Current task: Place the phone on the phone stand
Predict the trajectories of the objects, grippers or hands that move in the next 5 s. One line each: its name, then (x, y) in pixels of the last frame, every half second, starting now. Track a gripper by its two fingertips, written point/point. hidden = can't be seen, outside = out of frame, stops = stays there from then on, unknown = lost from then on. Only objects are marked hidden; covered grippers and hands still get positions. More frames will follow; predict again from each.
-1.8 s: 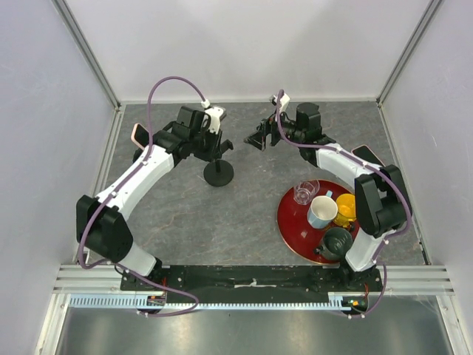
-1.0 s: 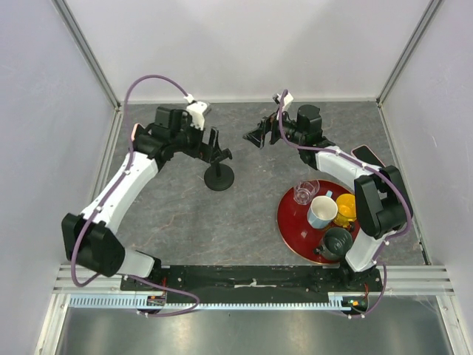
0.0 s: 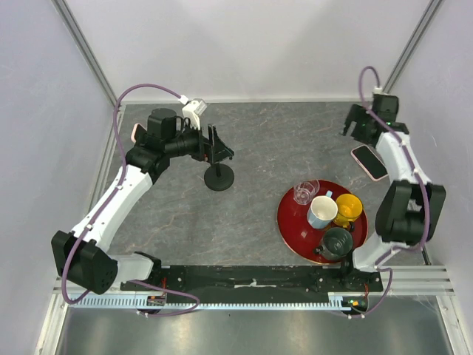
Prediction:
phone with pink case: (370, 162) (370, 162) (370, 162) (370, 162) (367, 161) (353, 149) (351, 146) (351, 146) (351, 146) (351, 145) (348, 139)
robot's left gripper: (219, 148)/(234, 153) (237, 159)/(251, 168) (240, 162)/(252, 171) stops
robot's right gripper: (344, 132)/(366, 141) (381, 153)/(399, 168) (376, 156)/(389, 175) (377, 159)/(389, 179) (370, 158)/(382, 177) (335, 147)/(351, 162) (346, 122)/(368, 127) (343, 144)/(365, 147) (341, 144)/(361, 147) (343, 144)/(360, 148) (341, 138)/(358, 143)

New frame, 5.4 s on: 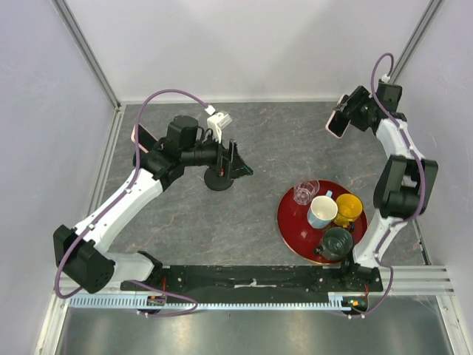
phone with pink case: (340, 118) (295, 129) (250, 140) (248, 152) (251, 165) (258, 179) (266, 195) (266, 204) (263, 211) (258, 207) (254, 193)
robot's left gripper: (239, 162)/(252, 171) (241, 158)/(253, 171) (240, 155)/(250, 164) (239, 157)/(240, 157) (242, 166)/(242, 166) (252, 177)/(253, 177) (258, 190)/(258, 190) (258, 196)/(258, 196) (256, 202)/(256, 202) (246, 169)/(248, 182) (243, 161)/(243, 173)
robot's right gripper: (336, 109)/(350, 120) (286, 113)/(291, 127) (247, 134)/(250, 150) (247, 144)/(250, 161) (258, 152)/(278, 158) (270, 173)/(292, 157) (270, 187)/(285, 167) (264, 205)/(269, 192) (259, 215)/(259, 214) (257, 211)/(258, 209) (249, 191)/(249, 189)

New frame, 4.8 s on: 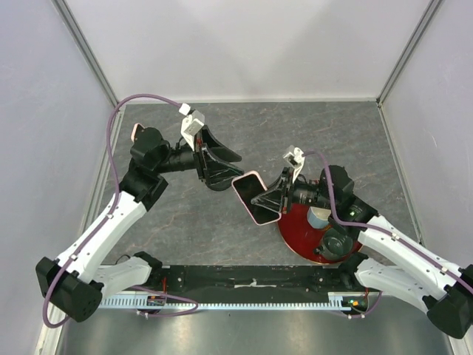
phone with pink case: (256, 198) (254, 190) (256, 189) (256, 190) (256, 191) (255, 192) (256, 195) (255, 196) (254, 196) (250, 188) (227, 176)
robot's left gripper: (242, 159)/(244, 171) (246, 170)/(245, 180) (251, 186)/(250, 188) (252, 189)/(251, 193) (252, 186)/(252, 188) (252, 185)/(252, 186) (254, 188)/(251, 196) (253, 189)/(251, 195) (253, 189)/(253, 192) (252, 185)/(252, 186) (226, 163)/(227, 164)
robot's right gripper: (252, 199)/(253, 197) (247, 189)/(248, 187) (250, 191)/(250, 189) (252, 196)/(252, 194) (251, 198)/(254, 188) (254, 206)/(258, 196) (256, 210)/(256, 208) (255, 212)/(255, 210) (254, 211)/(255, 210) (255, 206)/(265, 188) (268, 179)/(288, 167)

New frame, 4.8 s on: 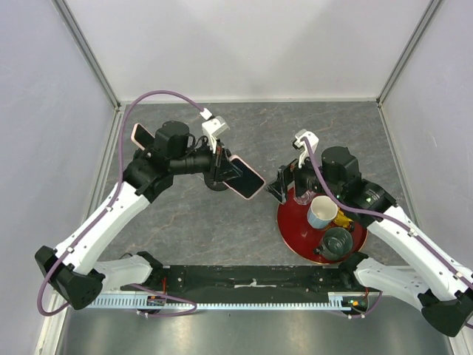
phone with pink case: (243, 177) (201, 174) (193, 169) (198, 165) (202, 166) (207, 167) (221, 159) (208, 153) (192, 149) (194, 151) (196, 153)
robot's left gripper: (241, 170)/(241, 171) (201, 169)/(202, 169) (193, 164)/(194, 164) (196, 158)/(198, 159) (203, 161)/(204, 162) (206, 162)/(207, 162) (226, 154)/(227, 155) (197, 143)/(198, 144) (193, 146)/(195, 147) (195, 148)/(197, 149) (197, 149)/(198, 150)
robot's right gripper: (266, 186)/(284, 171) (259, 165)/(279, 154) (230, 167)/(235, 162) (229, 162)/(233, 158) (227, 156)/(231, 152) (223, 157)/(234, 147) (259, 147)/(272, 140) (231, 163)/(237, 158) (229, 158)/(234, 154) (228, 152)/(233, 148) (229, 152)/(233, 149)

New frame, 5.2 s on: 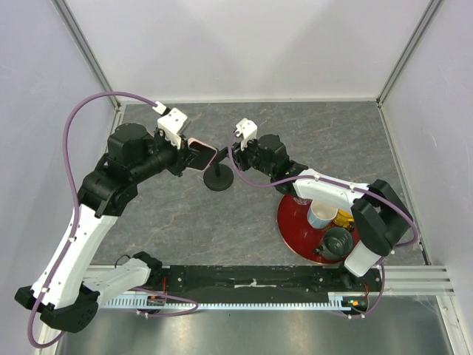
phone with pink case: (197, 154) (198, 154) (198, 154) (199, 155) (200, 156) (207, 160) (223, 169) (200, 162) (192, 160) (194, 161) (196, 162)
robot's left gripper: (197, 149)/(198, 150) (198, 150)/(199, 151) (198, 150)/(199, 151) (198, 150)/(199, 151) (198, 151)/(200, 152) (208, 160)/(209, 161) (223, 166)/(224, 167) (204, 155)/(205, 156) (189, 152)/(191, 153) (192, 156)/(193, 157) (193, 157)/(195, 158)
robot's right gripper: (228, 154)/(233, 149) (229, 155)/(233, 151) (229, 155)/(234, 150) (229, 153)/(234, 148) (230, 153)/(232, 151) (229, 153)/(229, 153) (229, 159)/(229, 159) (228, 161)/(229, 160) (226, 165)/(230, 160) (225, 160)/(228, 155) (226, 161)/(229, 157)

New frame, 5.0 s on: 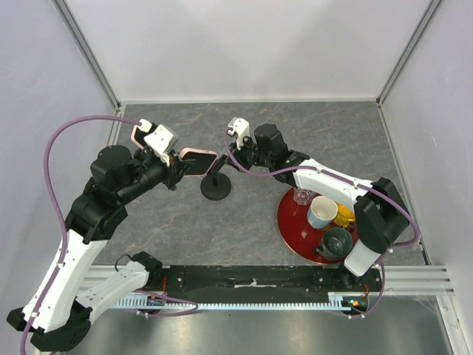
phone with pink case: (197, 162) (210, 169) (229, 174) (238, 171) (231, 174) (229, 173) (231, 171) (235, 170) (237, 167) stops
black phone stand with round base: (216, 180) (215, 180) (214, 185) (214, 186) (215, 186) (217, 186) (219, 186) (219, 186) (221, 186) (217, 188) (216, 189)
robot's left gripper: (194, 157)/(195, 158) (202, 161)/(203, 162) (227, 172)/(228, 173) (239, 166)/(240, 168) (236, 171)/(237, 172) (224, 169)/(225, 170) (231, 166)/(231, 167) (235, 165)/(235, 166) (238, 162)/(238, 163) (242, 165)/(243, 166) (242, 168)/(243, 169)

